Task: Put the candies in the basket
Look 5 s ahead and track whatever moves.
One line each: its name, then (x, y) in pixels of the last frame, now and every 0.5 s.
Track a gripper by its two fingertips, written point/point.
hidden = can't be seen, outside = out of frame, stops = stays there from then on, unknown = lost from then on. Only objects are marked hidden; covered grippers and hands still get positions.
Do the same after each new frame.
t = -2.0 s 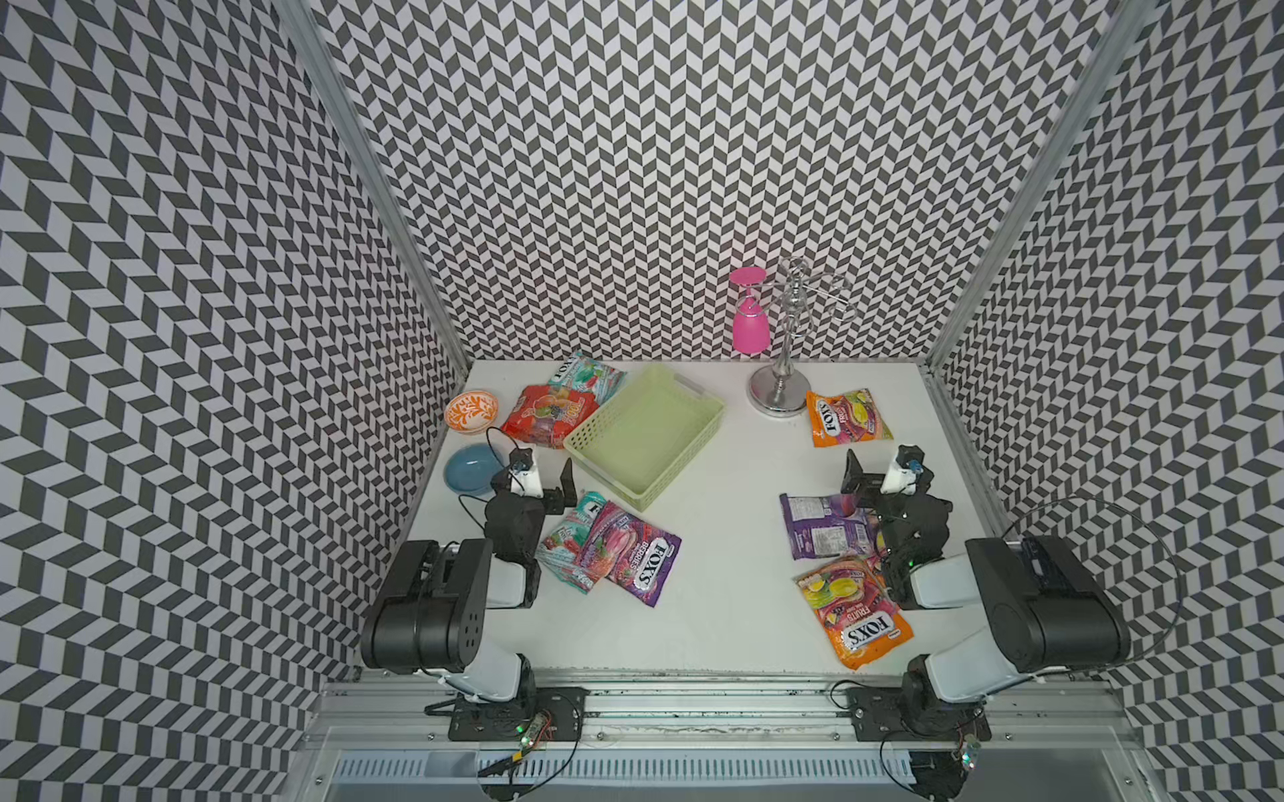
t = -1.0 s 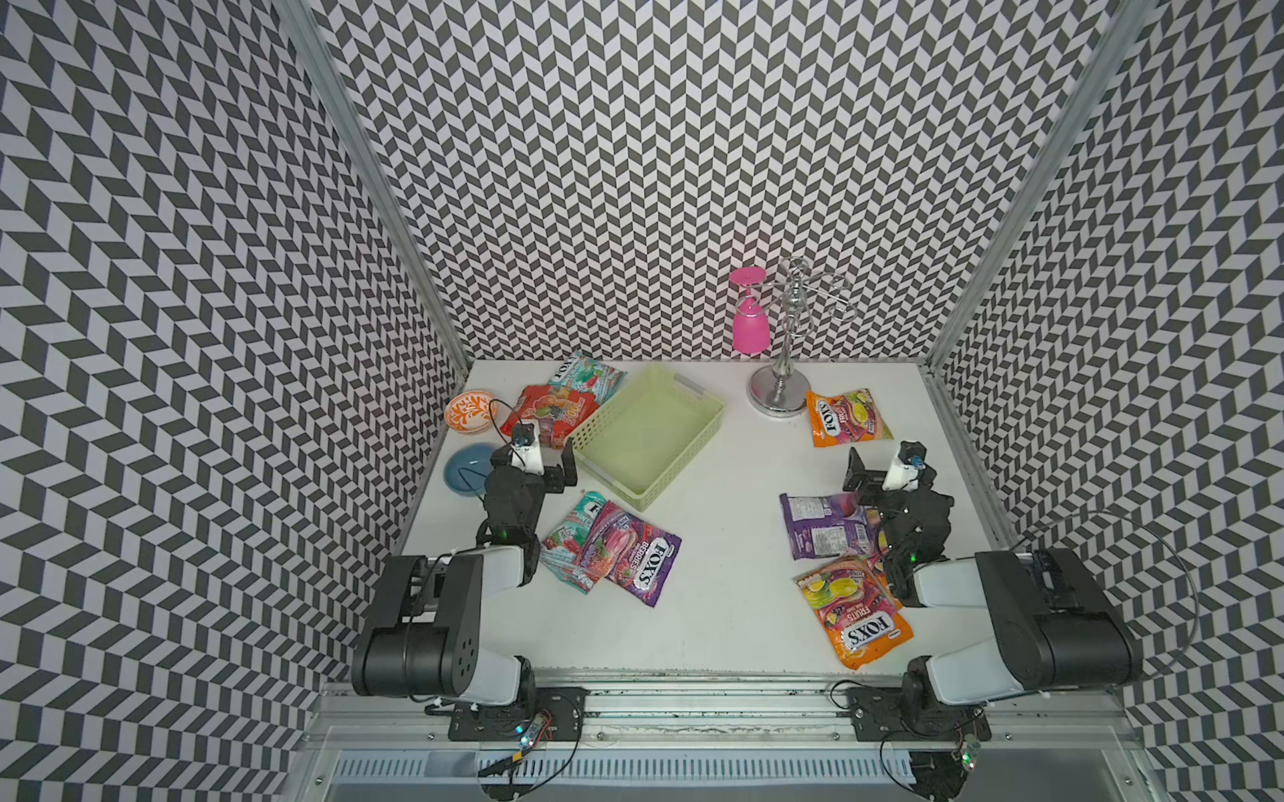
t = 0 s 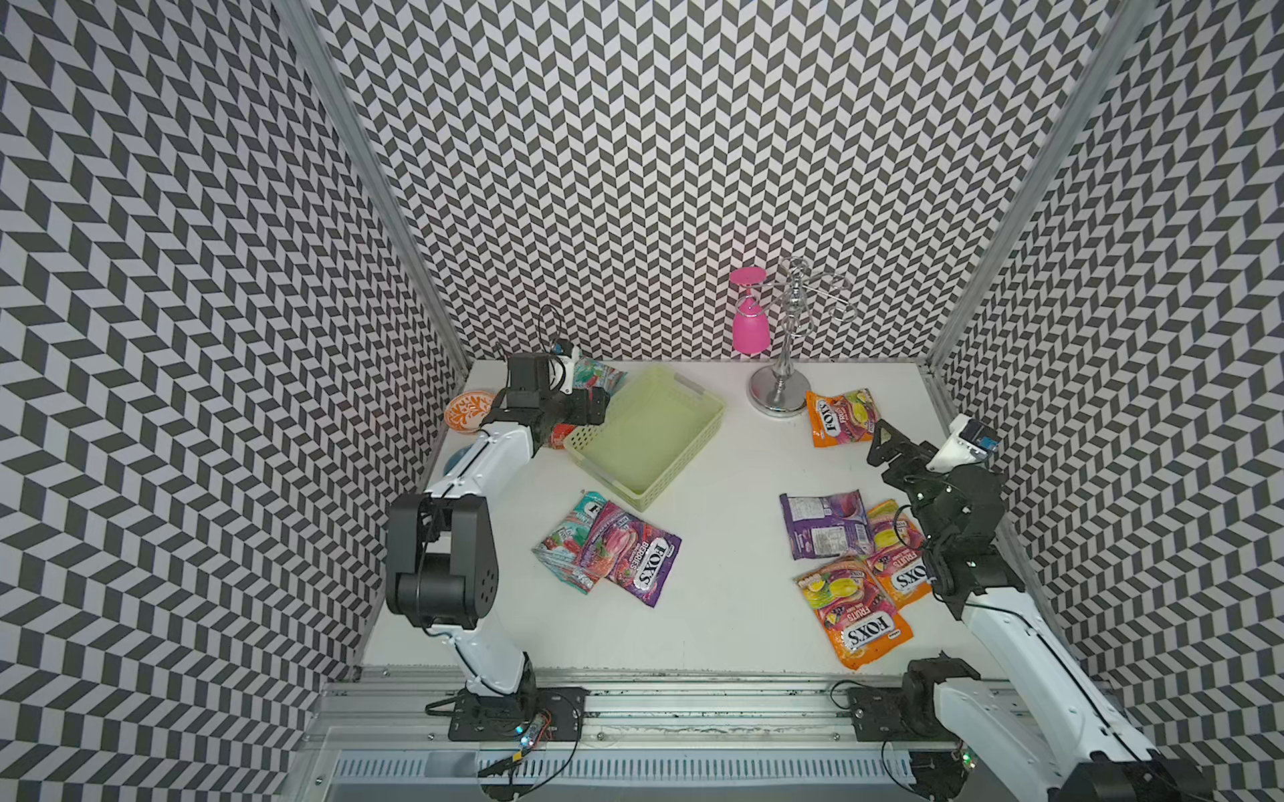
light green plastic basket: (644, 433) (656, 436) (668, 439) (679, 442) (681, 444) (683, 446) (687, 448) (698, 455) (714, 471) (724, 482) (730, 486)
robot's left gripper: (567, 393)/(610, 397) (591, 412)/(630, 416) (608, 416)/(647, 421) (630, 441)/(668, 445) (613, 443)/(653, 450) (572, 436)/(616, 447) (559, 429)/(605, 439) (556, 427)/(602, 437) (559, 427)/(604, 438) (571, 442)/(612, 461) (574, 455)/(616, 475)
robot's right gripper: (877, 423)/(919, 443) (862, 436)/(901, 453) (849, 446)/(885, 461) (807, 449)/(842, 462) (769, 429)/(806, 439) (718, 437)/(753, 440) (731, 453)/(758, 454) (744, 455)/(750, 455) (762, 474)/(766, 474) (779, 490)/(782, 491) (776, 487)/(791, 489)

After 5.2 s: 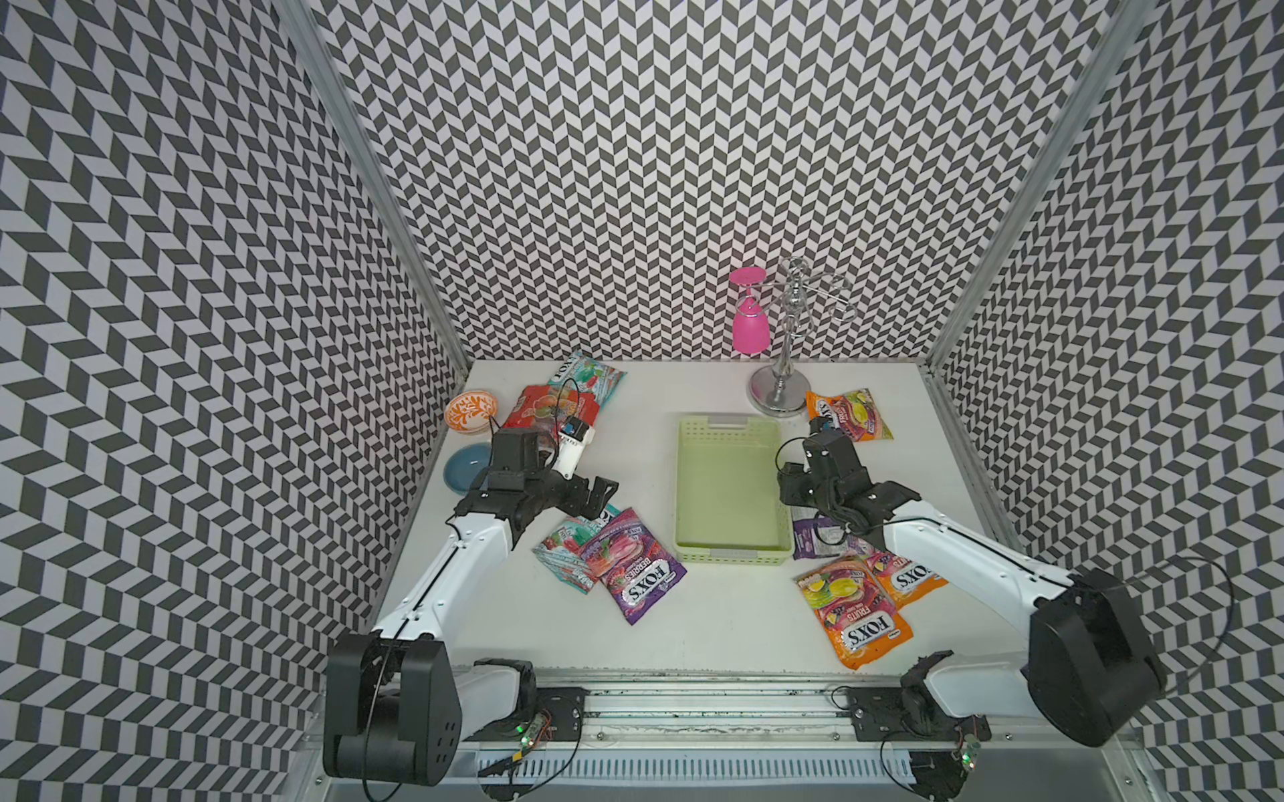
robot's left gripper: (577, 467)/(617, 487) (597, 492)/(629, 515) (614, 512)/(642, 531) (623, 521)/(638, 531) (619, 516)/(633, 525) (607, 502)/(615, 541) (613, 554)/(593, 595) (622, 575)/(596, 610) (619, 585)/(607, 600) (617, 587)/(617, 587) (620, 565)/(620, 566)
robot's right gripper: (780, 474)/(801, 477) (806, 457)/(846, 461) (812, 459)/(864, 464) (814, 460)/(866, 465) (809, 463)/(860, 464) (795, 469)/(844, 465) (806, 464)/(858, 463) stops

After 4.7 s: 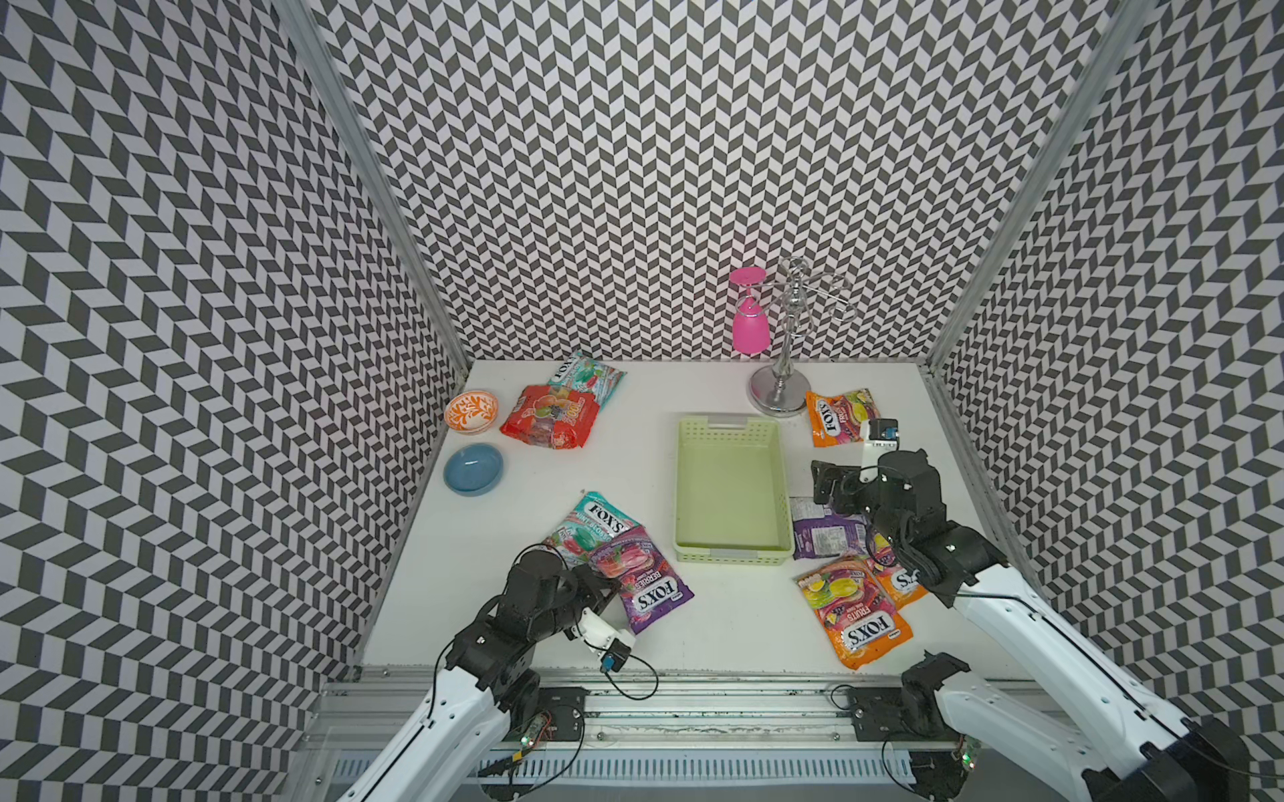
purple Fox's candy bag: (640, 579) (638, 553) (689, 512) (735, 457) (743, 441) (738, 489) (736, 513) stops
robot's left gripper: (619, 585)/(618, 586) (621, 544)/(621, 545) (664, 480)/(664, 481) (727, 438)/(727, 439) (723, 441)/(724, 442) (727, 443)/(736, 462) (705, 425)/(730, 467) (629, 424)/(667, 463) (595, 436)/(635, 468) (582, 432)/(624, 461) (609, 458)/(645, 483)
robot's right gripper: (814, 464)/(867, 465) (814, 464)/(867, 465) (815, 466)/(868, 469) (829, 467)/(884, 471) (832, 469)/(887, 473) (832, 471)/(887, 474) (814, 472)/(866, 465) (742, 502)/(784, 483) (732, 534)/(769, 517) (733, 535)/(770, 519) (713, 510)/(749, 497)

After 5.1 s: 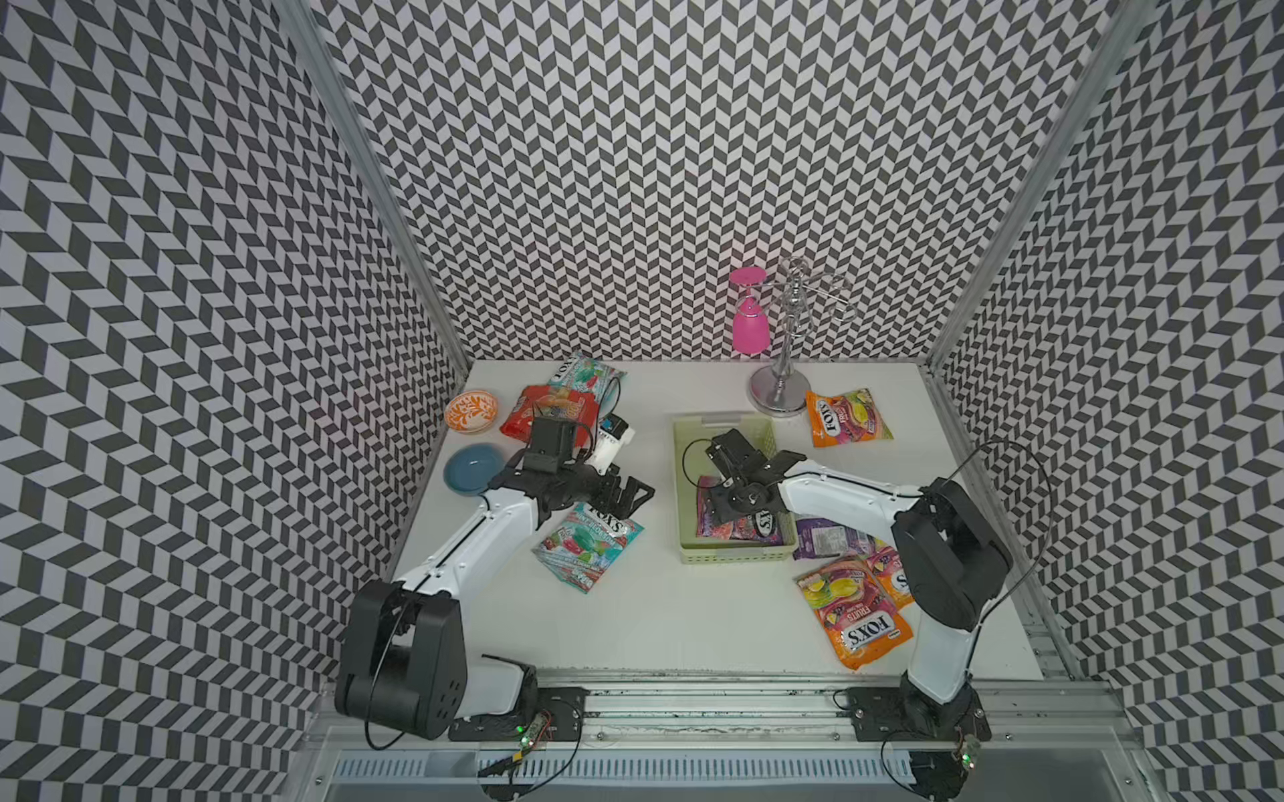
robot's left gripper: (620, 471)/(653, 493) (662, 496)/(684, 508) (672, 504)/(685, 511) (677, 499)/(685, 503) (681, 499)/(687, 502) (680, 501)/(687, 504) stops
robot's right gripper: (711, 508)/(747, 496) (727, 530)/(765, 517) (724, 533)/(760, 520) (714, 518)/(750, 507) (704, 486)/(739, 478) (723, 516)/(761, 500) (736, 532)/(768, 499) (734, 539)/(760, 502) (728, 509)/(751, 483) (721, 497)/(745, 472) (738, 534)/(765, 505)

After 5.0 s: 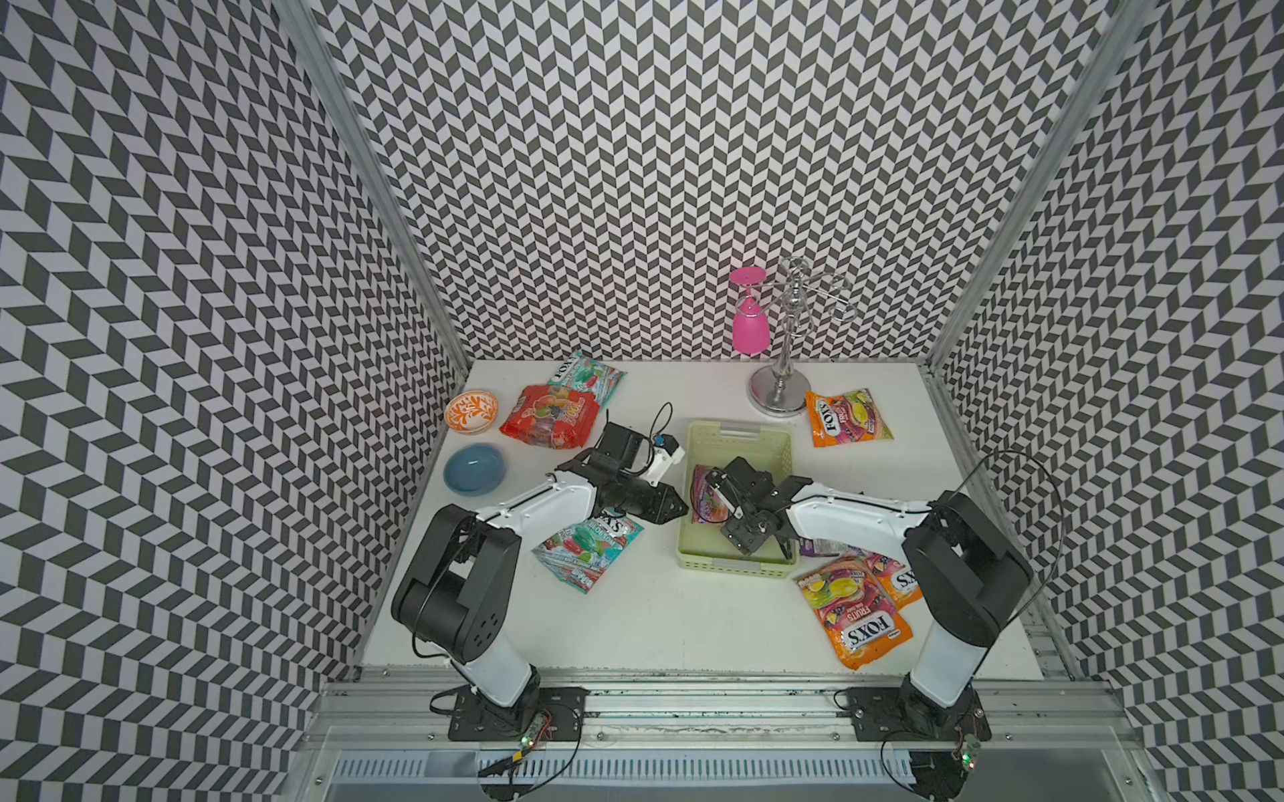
teal Fox's candy bag: (588, 541) (588, 541) (588, 541) (588, 541) (588, 541) (588, 541) (588, 541) (589, 540) (597, 520) (634, 461) (711, 479)
robot's left gripper: (682, 510)/(688, 512) (683, 510)/(689, 512) (674, 505)/(693, 512) (627, 469)/(660, 485) (560, 468)/(604, 483) (524, 492)/(564, 508) (547, 520)/(575, 537) (567, 531)/(577, 537) (576, 517)/(578, 519) (618, 439)/(620, 442) (700, 464)/(700, 468)
robot's right gripper: (738, 534)/(765, 505) (731, 506)/(754, 485) (724, 498)/(751, 473) (765, 475)/(800, 466) (762, 493)/(794, 492) (758, 485)/(789, 484) (770, 476)/(802, 475) (798, 471)/(831, 471) (802, 469)/(836, 469) (818, 473)/(858, 473) (828, 475)/(872, 474)

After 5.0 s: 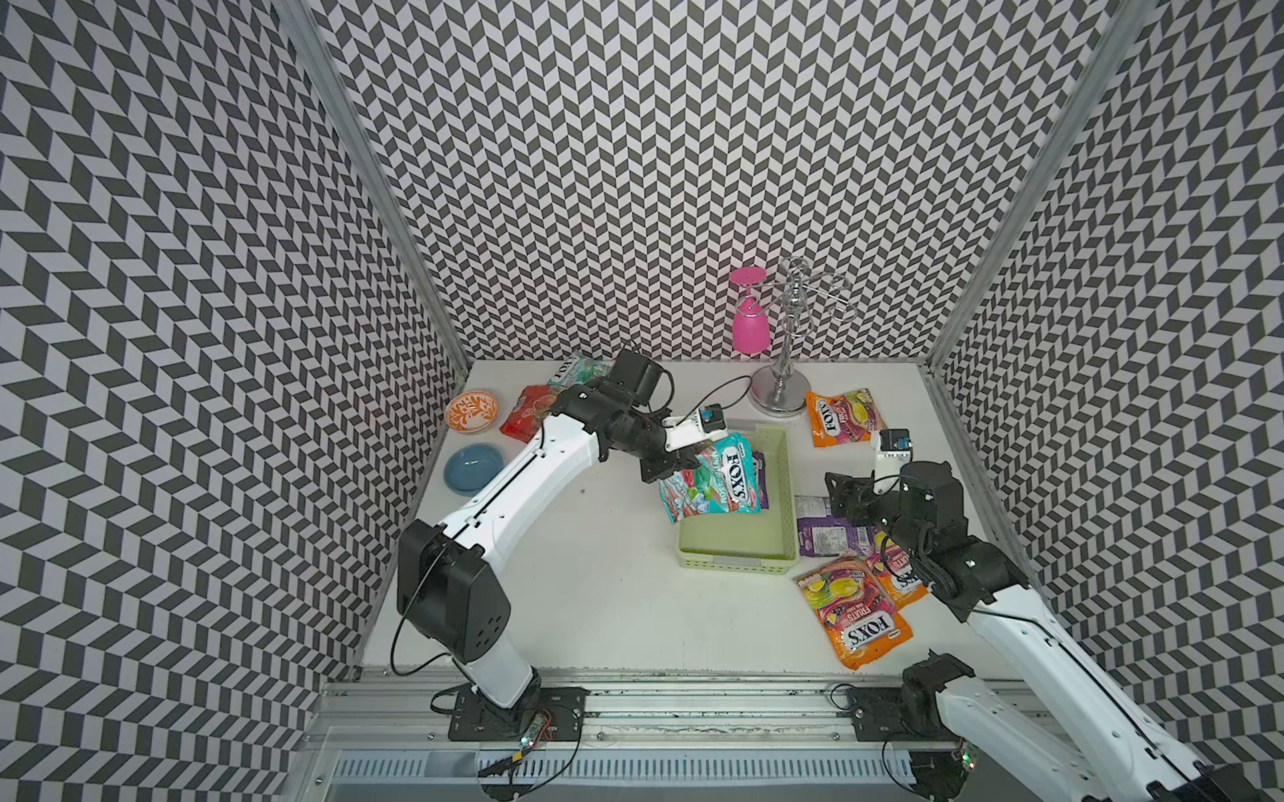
teal Fox's candy bag: (710, 477) (728, 507) (734, 523) (734, 528) (735, 530) (736, 531) (736, 531) (736, 531) (735, 531) (728, 532) (721, 536)
robot's left gripper: (697, 461)/(697, 465) (724, 489)/(725, 492) (732, 509)/(732, 512) (727, 508)/(726, 530) (741, 477)/(745, 508) (737, 507)/(737, 508) (733, 513)/(733, 515) (697, 433)/(711, 458) (661, 455)/(684, 494) (639, 444)/(664, 481) (639, 448)/(664, 486)
robot's right gripper: (828, 475)/(872, 474) (826, 476)/(874, 474) (824, 476)/(876, 473) (824, 474)/(876, 472) (823, 474)/(875, 472) (823, 475)/(875, 472) (816, 480)/(864, 477) (798, 486)/(834, 490) (788, 505)/(803, 507) (768, 501)/(772, 502) (766, 499)/(768, 499)

